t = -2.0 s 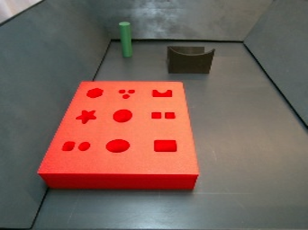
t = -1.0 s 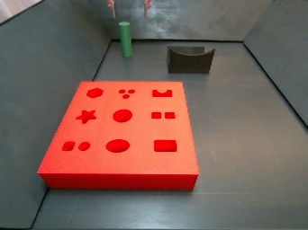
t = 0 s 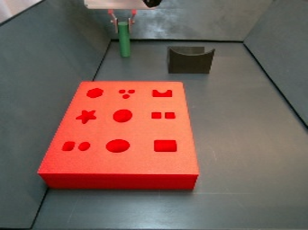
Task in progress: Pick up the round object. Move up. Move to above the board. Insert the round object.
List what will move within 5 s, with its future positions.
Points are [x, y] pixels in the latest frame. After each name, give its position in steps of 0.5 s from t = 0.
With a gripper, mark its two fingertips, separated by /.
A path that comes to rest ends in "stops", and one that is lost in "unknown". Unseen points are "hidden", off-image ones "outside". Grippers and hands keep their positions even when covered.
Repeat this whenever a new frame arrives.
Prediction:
green cylinder: [124, 39] [124, 40] [123, 40] [122, 29] [121, 18] [119, 0] hidden hidden hidden hidden hidden
gripper: [131, 33]/[119, 33] [130, 33]/[119, 33] [129, 34]/[118, 34] [130, 27]/[118, 27] [128, 9]/[115, 9] outside outside outside outside outside outside

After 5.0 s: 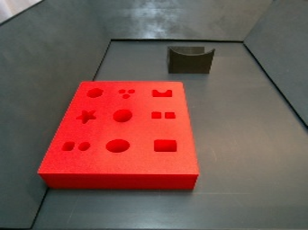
green cylinder: hidden hidden [148, 0] [147, 26] [146, 52] [143, 64] [137, 69] [132, 75] [129, 84] [126, 87] [124, 90]
gripper: outside outside outside [164, 12]/[136, 12] [160, 43]/[135, 44] [157, 53]/[132, 54] [150, 59]/[126, 59] [146, 65]/[123, 65] [142, 74]/[120, 74] [140, 78]/[117, 77] [137, 82]/[115, 80]

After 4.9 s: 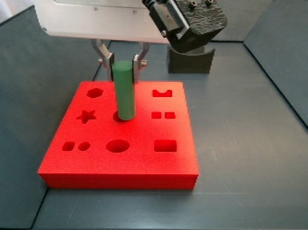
green cylinder: [124, 90] [124, 90] [123, 91] [121, 93] [119, 98] [119, 100] [118, 102] [118, 103] [118, 103] [119, 105] [122, 106]
gripper: [138, 81]/[115, 80] [136, 83]/[114, 81] [136, 83]/[114, 81] [135, 83]/[112, 81] [131, 90]/[109, 88] [131, 92]/[109, 91] [129, 95]/[108, 95] [129, 94]/[108, 95] [129, 95]/[107, 96] [130, 96]/[109, 97] [132, 101]/[112, 102]

